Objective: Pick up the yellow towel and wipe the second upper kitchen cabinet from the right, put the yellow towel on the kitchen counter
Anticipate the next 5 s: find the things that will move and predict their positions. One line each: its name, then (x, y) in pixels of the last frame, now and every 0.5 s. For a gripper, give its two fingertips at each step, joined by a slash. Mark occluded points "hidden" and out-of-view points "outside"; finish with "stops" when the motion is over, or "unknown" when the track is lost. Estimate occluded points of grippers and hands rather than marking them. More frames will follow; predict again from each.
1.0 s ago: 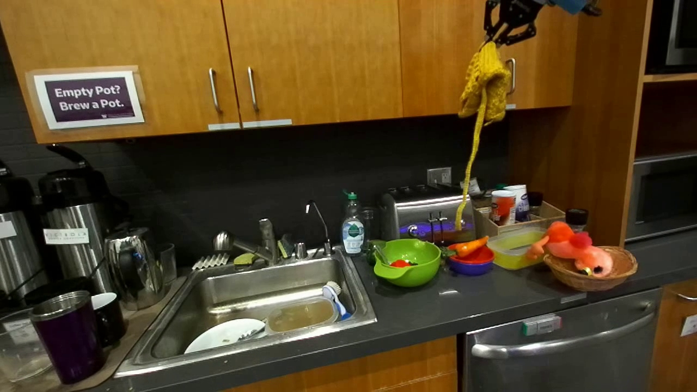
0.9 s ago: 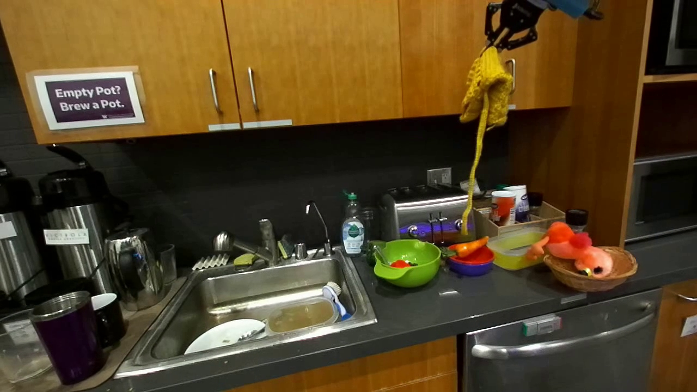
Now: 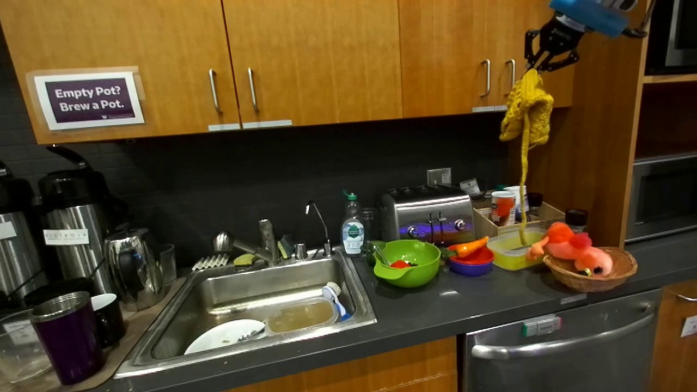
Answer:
yellow knitted towel: (527, 115) (524, 138) (536, 150) (528, 157) (526, 162) (529, 164) (530, 205) (525, 226) (519, 242) stops
gripper: (526, 81)/(523, 79) (525, 104)/(522, 102) (540, 119)/(537, 118) (532, 126)/(529, 125) (527, 132)/(524, 131) (535, 133)/(532, 132) (537, 134)/(528, 131) (546, 132)/(520, 125) (533, 112)/(501, 102) (551, 105)/(511, 99) (597, 106)/(548, 108)

